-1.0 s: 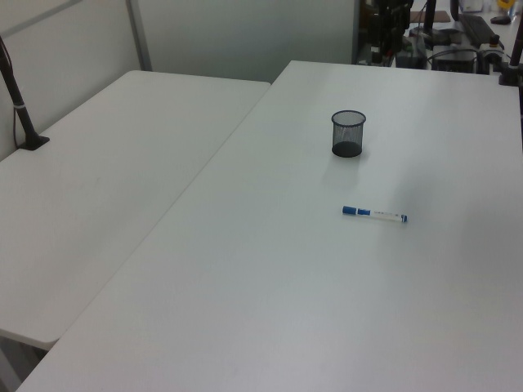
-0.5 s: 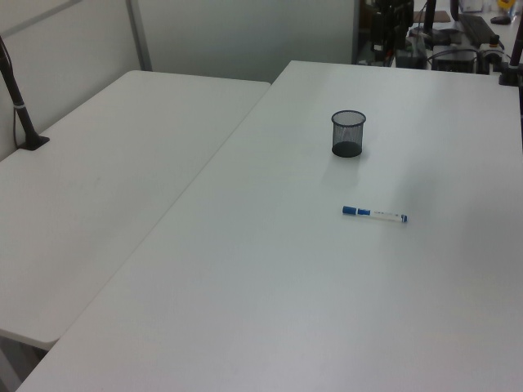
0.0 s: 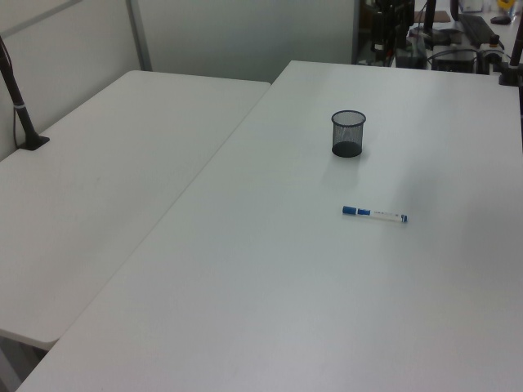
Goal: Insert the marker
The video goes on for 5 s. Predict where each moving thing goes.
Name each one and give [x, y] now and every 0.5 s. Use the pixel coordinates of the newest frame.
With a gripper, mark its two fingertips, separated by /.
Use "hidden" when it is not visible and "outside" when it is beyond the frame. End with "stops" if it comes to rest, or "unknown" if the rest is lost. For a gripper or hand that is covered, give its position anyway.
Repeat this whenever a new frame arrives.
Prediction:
blue and white marker: [374, 214] [374, 214] [374, 214] [374, 214] [374, 214] [374, 214] [374, 217] [373, 217] [359, 173] [347, 107] [339, 82]
gripper: [400, 49]/[381, 60] [393, 62]/[376, 74] [358, 112]/[343, 127] [360, 161]/[347, 180] [365, 191]/[357, 211] [358, 206]/[352, 220] [355, 212]/[353, 217] [354, 212]/[352, 216] [340, 169]/[337, 172] [330, 91]/[327, 93] [330, 61]/[327, 62]

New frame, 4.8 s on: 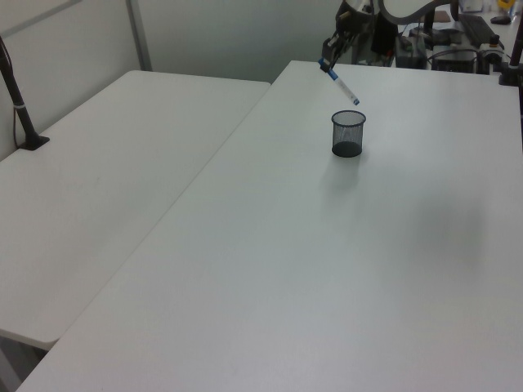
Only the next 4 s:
blue and white marker: [339, 82] [338, 82] [338, 84] [343, 97] [344, 108] [347, 126] stops
gripper: [327, 68]/[324, 70] [330, 60]/[326, 62] [330, 69]/[326, 71] [334, 85]/[331, 87] [336, 93]/[333, 96] [339, 92]/[331, 98] [347, 87]/[333, 98] [377, 85]/[363, 101] [389, 76]/[374, 91]

